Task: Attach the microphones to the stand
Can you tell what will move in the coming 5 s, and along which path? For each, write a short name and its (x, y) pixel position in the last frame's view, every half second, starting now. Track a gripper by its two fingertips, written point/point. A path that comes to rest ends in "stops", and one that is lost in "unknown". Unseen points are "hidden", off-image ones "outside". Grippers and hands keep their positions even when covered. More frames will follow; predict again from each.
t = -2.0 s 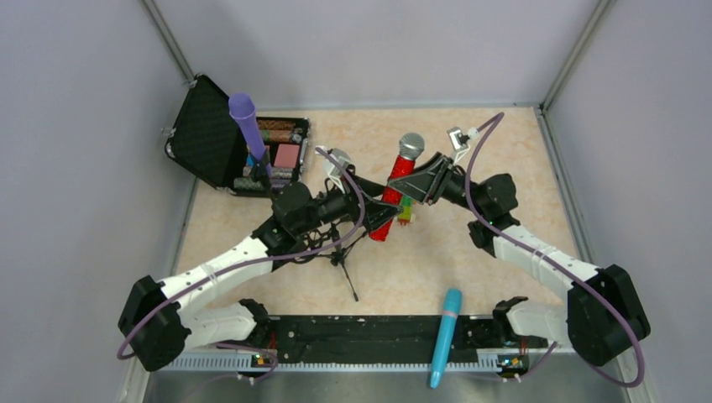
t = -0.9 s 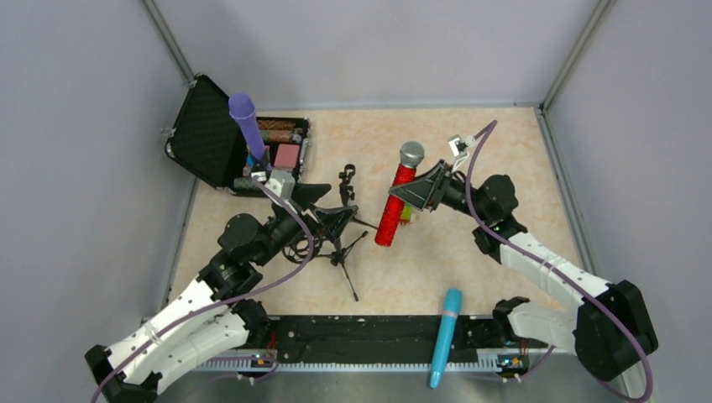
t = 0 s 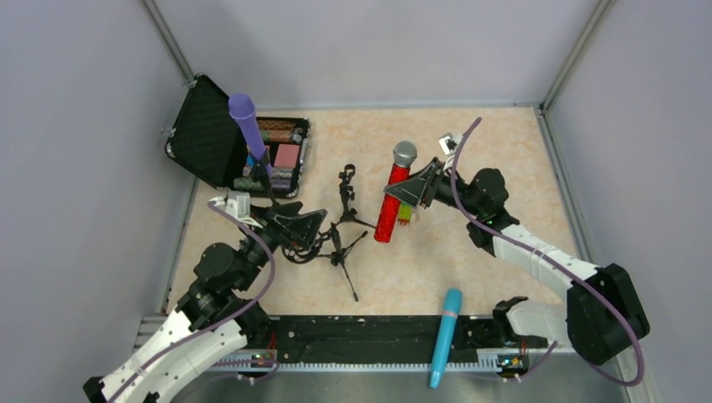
red glitter microphone: (395, 190) (404, 192) (405, 194) (396, 188) (365, 178) (334, 170) (303, 188) (286, 196) (285, 198) (286, 200) (289, 203)
robot's left gripper: (302, 203)/(325, 209) (293, 204)/(321, 211) (262, 210)/(297, 208) (244, 228)/(281, 224) (235, 231)/(271, 224) (229, 233)/(265, 224) (221, 234)/(256, 224) (208, 237)/(240, 221) stops
robot's right gripper: (385, 188)/(388, 184) (394, 189)/(399, 184) (395, 194)/(400, 188) (386, 186)/(392, 181) (362, 175)/(368, 169) (321, 174)/(326, 165) (291, 195)/(295, 184) (273, 204)/(277, 192) (272, 207)/(276, 194) stops

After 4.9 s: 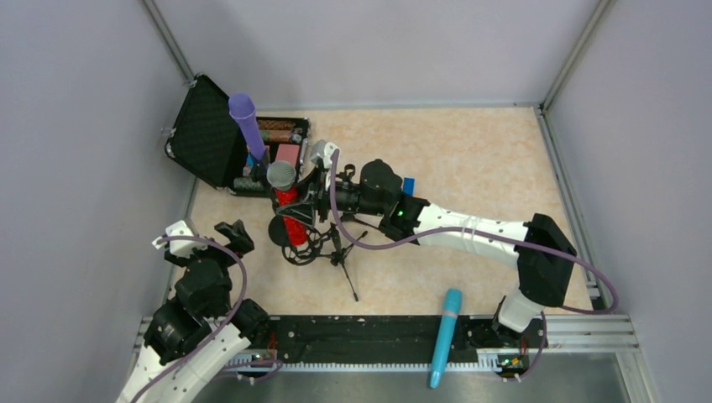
red glitter microphone: (289, 203) (289, 203) (289, 204) (284, 206) (282, 207) (280, 210) (280, 212) (284, 217) (288, 221) stops
robot's right gripper: (277, 210)/(281, 197) (277, 215)/(281, 202) (276, 212)/(281, 199) (274, 214)/(280, 200) (274, 215)/(279, 201) (271, 219)/(276, 205) (271, 220)/(277, 206) (274, 225)/(279, 211) (279, 231)/(283, 218) (279, 230)/(284, 216) (287, 242)/(301, 207)

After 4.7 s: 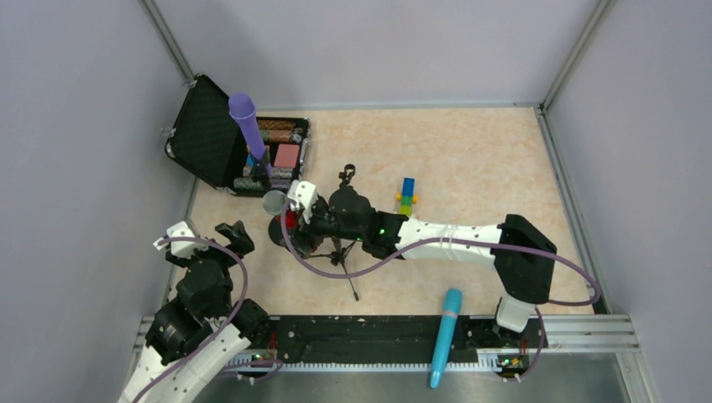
red glitter microphone: (290, 220) (291, 220) (291, 219) (291, 219) (291, 219) (291, 219) (291, 218) (290, 212) (291, 196) (298, 183) (311, 166)
black tripod stand with ring shock mount: (326, 247) (326, 247) (326, 247) (326, 247) (326, 247) (326, 247) (327, 245) (329, 242) (333, 233) (341, 224) (358, 212)
robot's right gripper: (280, 242)/(291, 213) (289, 235)/(304, 199) (322, 227)/(332, 193) (336, 243)/(336, 206) (332, 253)/(331, 221) (329, 246)/(330, 222) (326, 241)/(326, 229) (324, 237)/(325, 225) (326, 222)/(328, 209) (334, 210)/(338, 197) (346, 196)/(351, 182)

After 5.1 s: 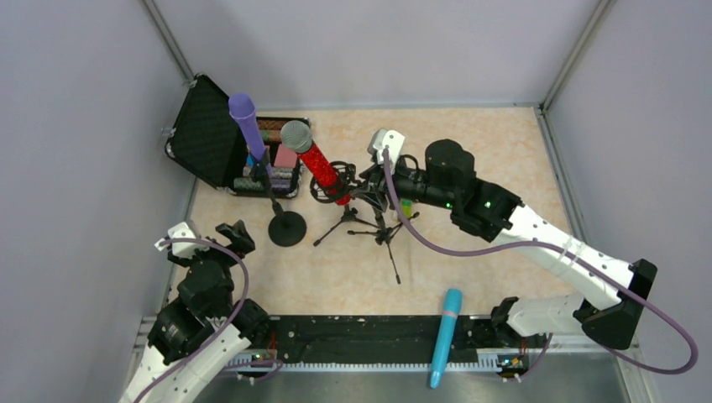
red glitter microphone: (315, 161) (360, 118) (409, 94) (445, 86) (466, 96) (475, 113) (476, 130) (471, 138) (466, 148) stops
black tripod stand with ring shock mount: (364, 209) (397, 182) (424, 165) (444, 159) (457, 166) (463, 177) (463, 186) (460, 192) (456, 196) stops
robot's right gripper: (352, 190)/(358, 176) (386, 154)/(396, 144) (422, 134)/(434, 128) (451, 123)/(465, 120) (466, 135)/(481, 134) (472, 149)/(486, 150) (469, 168)/(482, 169) (467, 176)/(480, 177) (453, 175)/(481, 175) (447, 166)/(482, 165) (441, 156)/(476, 149)

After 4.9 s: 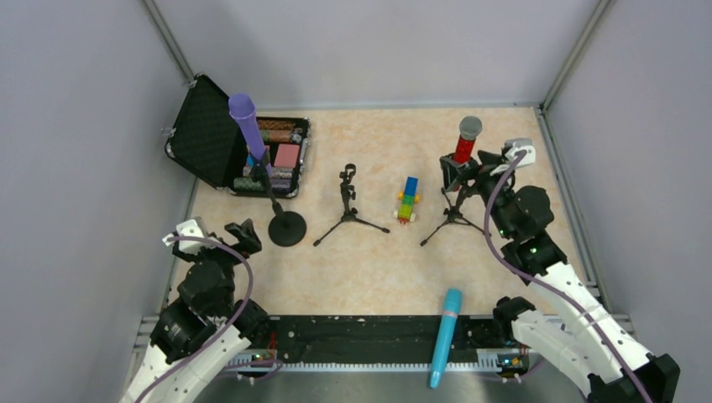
black tripod stand with clip: (350, 206) (350, 206) (350, 206) (350, 206) (350, 206) (350, 206) (351, 206) (355, 208) (360, 225) (364, 242) (364, 247)
robot's left gripper: (214, 233)/(248, 220) (238, 222)/(273, 218) (284, 204)/(316, 212) (329, 184)/(357, 198) (345, 182)/(377, 192) (334, 177)/(367, 183) (343, 184)/(362, 188) (350, 187)/(362, 191) (357, 200)/(367, 209) (366, 224)/(371, 236) (366, 214)/(376, 246)
robot's right gripper: (443, 156)/(478, 150) (415, 177)/(441, 164) (411, 186)/(436, 171) (415, 185)/(441, 171) (418, 184)/(446, 170) (422, 183)/(451, 171) stops

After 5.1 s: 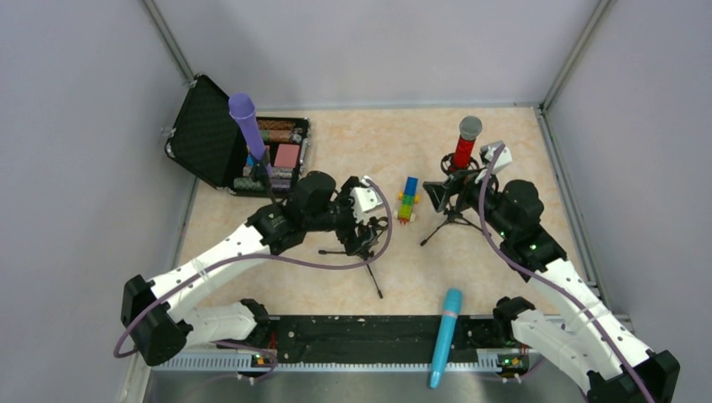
light blue microphone: (445, 337) (445, 337) (445, 337) (445, 337) (445, 337) (437, 332) (429, 324) (425, 305) (393, 265) (375, 249) (368, 238)
robot's left gripper: (366, 208)/(378, 241) (368, 182)/(386, 215) (416, 242)/(433, 267) (434, 288)/(457, 311) (432, 303)/(459, 325) (432, 316)/(447, 328) (426, 314)/(436, 322) (435, 299)/(444, 307) (396, 253)/(406, 259) (361, 226)/(369, 232) (372, 224)/(380, 231)
robot's right gripper: (425, 182)/(455, 171) (424, 183)/(453, 173) (423, 183)/(452, 174) (453, 169)/(487, 168) (467, 164)/(503, 167) (466, 164)/(501, 166) (457, 168)/(491, 167) (438, 179)/(469, 172) (436, 179)/(465, 167) (405, 196)/(415, 181) (387, 227)/(383, 204)

